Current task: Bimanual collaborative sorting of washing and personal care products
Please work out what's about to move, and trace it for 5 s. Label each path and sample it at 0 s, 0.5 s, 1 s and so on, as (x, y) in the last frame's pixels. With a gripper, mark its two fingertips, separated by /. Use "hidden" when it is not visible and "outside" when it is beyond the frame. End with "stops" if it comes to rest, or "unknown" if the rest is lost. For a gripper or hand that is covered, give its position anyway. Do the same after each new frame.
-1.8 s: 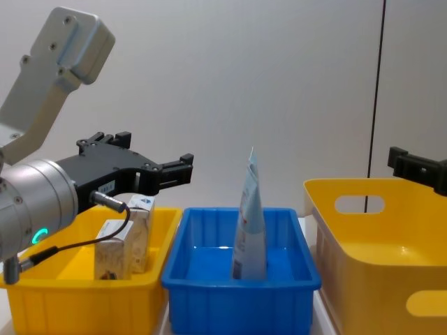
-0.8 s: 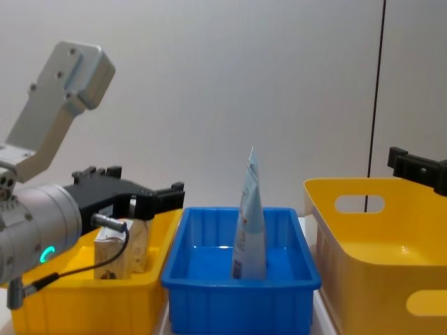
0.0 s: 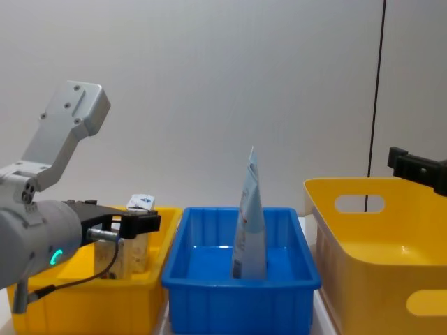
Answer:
white patterned carton: (114, 255) (114, 255) (114, 255) (114, 255) (114, 255) (114, 255) (115, 254) (116, 245) (128, 194) (145, 148) (179, 126)
left gripper: (155, 219)/(91, 207) (153, 222)/(88, 209) (152, 226)/(87, 214) (151, 238)/(87, 226) (151, 250)/(87, 238) (143, 258)/(93, 248) (135, 257)/(106, 251) (134, 247)/(106, 240) (144, 193)/(119, 183) (159, 145)/(137, 133) (192, 121)/(173, 112)

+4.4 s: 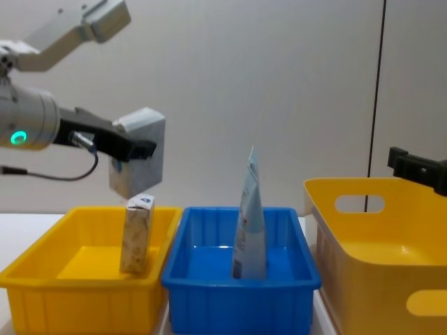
white patterned carton: (138, 153) (173, 131) (207, 108) (242, 95) (271, 99) (285, 108) (290, 112) stops
left gripper: (152, 149)/(129, 137) (186, 126)/(166, 116) (219, 103)/(202, 95) (252, 88)/(239, 81) (279, 92)/(268, 83) (293, 100)/(282, 91) (297, 104)/(286, 93) stops
right gripper: (392, 156)/(446, 148) (392, 156)/(446, 148) (392, 156)/(446, 148) (392, 156)/(446, 148) (392, 156)/(446, 148) (392, 156)/(446, 148) (389, 154)/(446, 146) (373, 140)/(434, 135) (349, 110)/(402, 107) (332, 78)/(373, 76) (338, 76)/(363, 59)

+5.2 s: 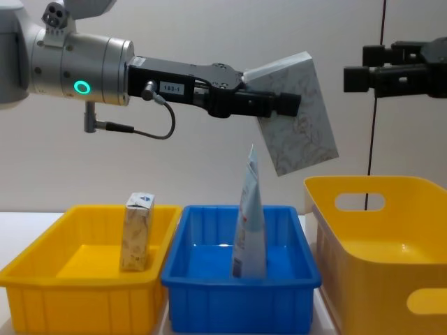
white patterned carton: (291, 113) (291, 113) (291, 113) (291, 113) (291, 113) (290, 114) (288, 114) (288, 114) (287, 109) (289, 107) (308, 119)
left gripper: (299, 105)/(288, 95) (299, 105)/(288, 95) (299, 105)/(288, 95) (299, 105)/(288, 95) (299, 105)/(288, 95) (298, 106)/(287, 95) (298, 107)/(287, 96) (299, 107)/(288, 96) (301, 109)/(285, 89) (302, 111)/(283, 85) (297, 108)/(279, 84)
right gripper: (345, 80)/(364, 56) (347, 100)/(359, 67) (334, 118)/(346, 82) (317, 127)/(330, 91) (290, 137)/(306, 100) (278, 140)/(292, 111) (270, 141)/(281, 123) (270, 140)/(281, 124) (267, 134)/(280, 120) (268, 132)/(281, 117) (287, 144)/(299, 128)

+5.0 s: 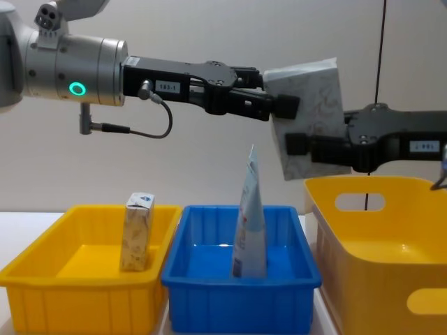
white patterned carton: (308, 119) (337, 115) (368, 122) (400, 129) (426, 153) (436, 215) (433, 266) (425, 274) (416, 283) (413, 286) (413, 286)
left gripper: (297, 108)/(279, 84) (291, 105)/(273, 82) (290, 104)/(271, 83) (289, 104)/(269, 83) (288, 104)/(268, 83) (288, 104)/(268, 83) (287, 104)/(266, 83) (279, 105)/(255, 86) (271, 106)/(245, 88) (260, 109)/(230, 92) (253, 112)/(221, 95)
right gripper: (287, 144)/(299, 128) (317, 138)/(330, 125) (347, 141)/(363, 130) (378, 145)/(397, 135) (404, 161)/(429, 152) (413, 180)/(446, 173) (410, 188)/(446, 182) (411, 189)/(446, 183) (412, 190)/(446, 185) (412, 191)/(446, 185) (404, 186)/(446, 179)

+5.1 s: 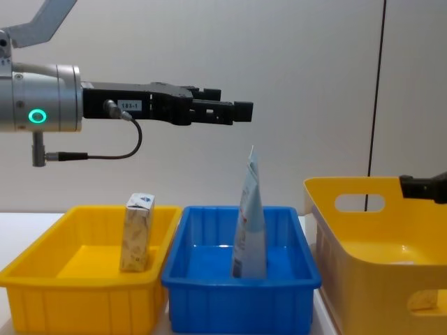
right gripper: (402, 184)/(446, 178) (365, 159)/(423, 141) (323, 147)/(375, 129) (279, 158)/(326, 142) (264, 181)/(309, 165) (243, 206)/(288, 189) (231, 219)/(281, 198) (227, 228)/(279, 204) (217, 228)/(269, 207) (224, 224)/(261, 208) (230, 220)/(254, 210)

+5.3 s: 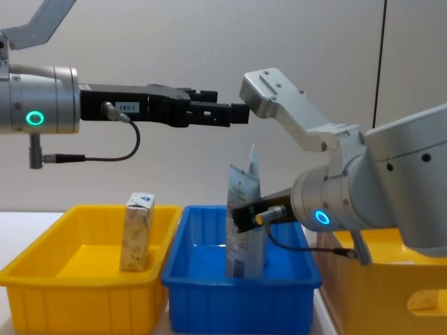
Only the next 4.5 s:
blue and white tube: (244, 230) (250, 222) (270, 188) (305, 131) (351, 75) (383, 79) (377, 197) (360, 213) (350, 222) (350, 222)
right gripper: (234, 217)/(249, 211) (241, 207)/(256, 201) (264, 167)/(279, 163) (301, 107)/(316, 105) (350, 51)/(365, 51) (383, 54)/(398, 54) (384, 67)/(431, 66) (378, 70)/(433, 70) (374, 73)/(435, 72) (374, 73)/(435, 73)

